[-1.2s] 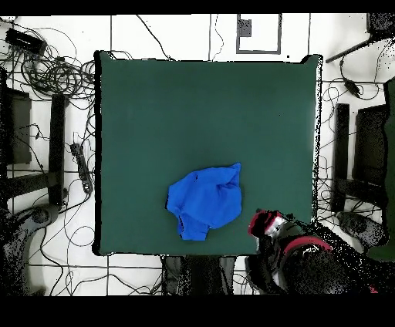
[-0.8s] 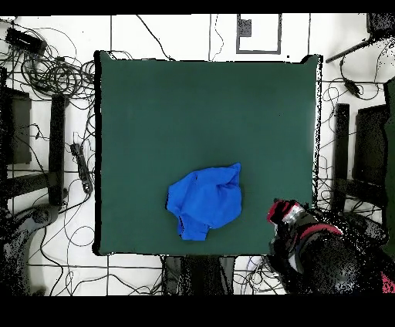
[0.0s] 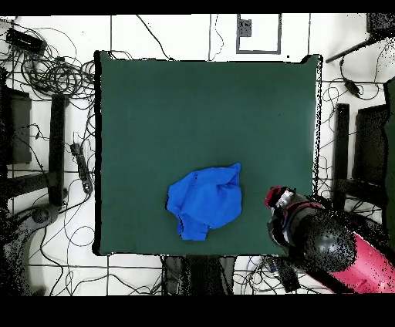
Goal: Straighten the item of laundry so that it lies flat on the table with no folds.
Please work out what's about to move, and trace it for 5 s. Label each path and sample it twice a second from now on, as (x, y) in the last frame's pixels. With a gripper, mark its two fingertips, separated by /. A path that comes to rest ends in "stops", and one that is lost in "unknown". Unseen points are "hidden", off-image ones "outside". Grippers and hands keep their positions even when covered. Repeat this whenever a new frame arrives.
gripper: (284, 190)/(296, 200) (274, 194)/(286, 202) (269, 194)/(281, 201) (256, 192)/(268, 198) (246, 192)/(258, 198) (234, 192)/(246, 197) (208, 197)/(220, 202) (197, 199)/(209, 203) (190, 193)/(203, 197) (183, 185)/(195, 190) (176, 187)/(188, 193)

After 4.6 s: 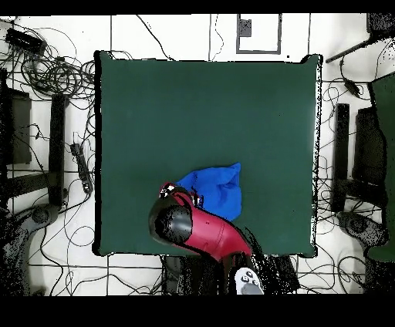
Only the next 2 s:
gripper: (181, 185)/(192, 190) (176, 189)/(187, 195) (176, 191)/(187, 197) (167, 194)/(178, 199) (163, 195)/(174, 200)

